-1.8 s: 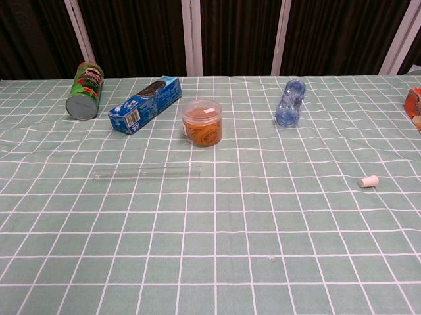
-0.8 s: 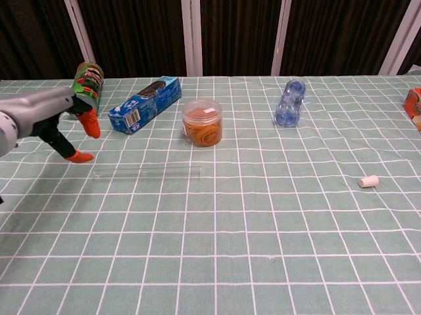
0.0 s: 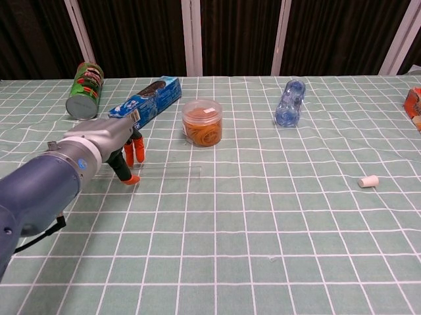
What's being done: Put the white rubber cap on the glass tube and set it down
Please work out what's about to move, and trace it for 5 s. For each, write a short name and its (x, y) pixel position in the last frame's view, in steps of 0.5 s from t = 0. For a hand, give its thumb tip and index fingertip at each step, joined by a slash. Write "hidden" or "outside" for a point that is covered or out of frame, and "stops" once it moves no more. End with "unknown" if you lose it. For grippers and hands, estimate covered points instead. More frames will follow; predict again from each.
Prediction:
clear glass test tube: (147, 173) (148, 173) (153, 164) (158, 133) (148, 81) (139, 56) (136, 57) (133, 60) (128, 62) (125, 63) (123, 64)
left robot hand: (138, 179)/(141, 160) (142, 180)/(145, 167) (147, 170)/(151, 160) (151, 141)/(155, 130) (138, 90)/(143, 79) (128, 65)/(134, 54) (125, 65)/(130, 55) (123, 68)/(128, 58) (118, 70)/(123, 61) (116, 71)/(121, 61) (114, 72)/(119, 62)
right robot hand: outside outside outside outside outside (407, 175)/(389, 146) (397, 180)/(382, 154) (383, 187)/(373, 165) (382, 189)/(374, 171) (378, 187)/(372, 174) (375, 187)/(368, 174)

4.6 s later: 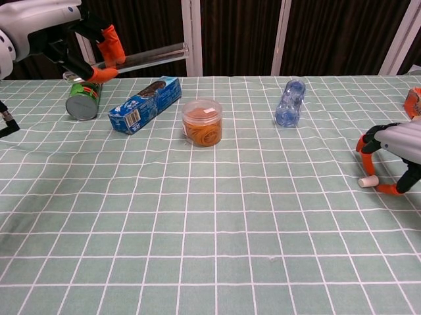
clear glass test tube: (125, 63) (122, 64) (130, 68) (143, 71) (176, 72) (197, 73) (193, 69) (202, 74) (214, 77) (220, 76) (221, 76)
white rubber cap: (368, 181) (367, 181) (370, 157) (375, 120) (383, 36) (341, 16) (299, 24) (288, 26) (280, 28) (285, 31) (284, 33)
left robot hand: (116, 72)/(121, 62) (113, 72)/(118, 62) (121, 76)/(126, 66) (135, 80)/(139, 70) (170, 81)/(171, 72) (191, 81)/(190, 72) (187, 78)/(185, 70) (197, 82)/(195, 74) (209, 86)/(206, 78) (215, 85)/(212, 77) (217, 85)/(213, 77)
right robot hand: (378, 187)/(372, 174) (375, 187)/(368, 175) (377, 163)/(370, 150) (381, 126)/(375, 113) (389, 45)/(385, 28) (348, 24)/(343, 7) (308, 30)/(299, 14) (297, 32)/(289, 17) (288, 33)/(280, 18) (293, 37)/(286, 22) (292, 39)/(284, 24)

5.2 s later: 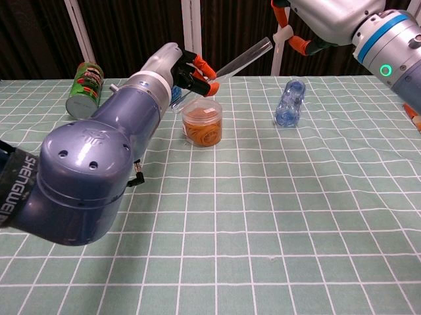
clear glass test tube: (221, 76) (224, 77) (225, 76) (230, 74) (232, 73) (235, 69) (237, 67) (236, 69) (213, 90) (199, 130) (183, 163)
white rubber cap: (283, 34) (282, 35) (282, 37) (281, 39) (281, 37) (286, 32) (291, 33) (296, 50) (274, 85) (258, 130) (240, 167)
left robot hand: (218, 85)/(214, 77) (220, 85)/(216, 77) (222, 85)/(218, 77) (227, 83)/(222, 76) (228, 82)/(224, 75) (232, 78)/(229, 72) (234, 76)/(230, 69) (230, 78)/(228, 69) (206, 98)/(205, 87) (190, 136)/(191, 124) (176, 168)/(178, 156)
right robot hand: (291, 40)/(284, 26) (290, 41)/(283, 26) (289, 43)/(282, 29) (288, 45)/(282, 30) (289, 43)/(282, 29) (290, 40)/(278, 22) (296, 41)/(267, 3) (318, 41)/(288, 0) (345, 30)/(326, 0) (361, 20)/(344, 0) (370, 12)/(355, 0)

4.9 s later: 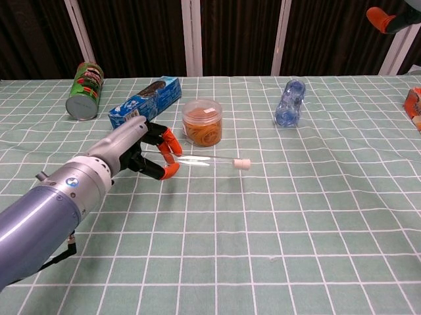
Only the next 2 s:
clear glass test tube: (184, 159) (176, 173) (169, 179) (166, 183) (166, 183)
white rubber cap: (241, 163) (233, 179) (226, 180) stops
left robot hand: (178, 165)/(179, 154) (171, 177)/(173, 165) (163, 180)/(166, 166) (144, 160)/(145, 126) (89, 106)/(86, 35)
right robot hand: (369, 12)/(354, 0) (373, 13)/(358, 0) (373, 15)/(358, 0) (376, 18)/(363, 0) outside

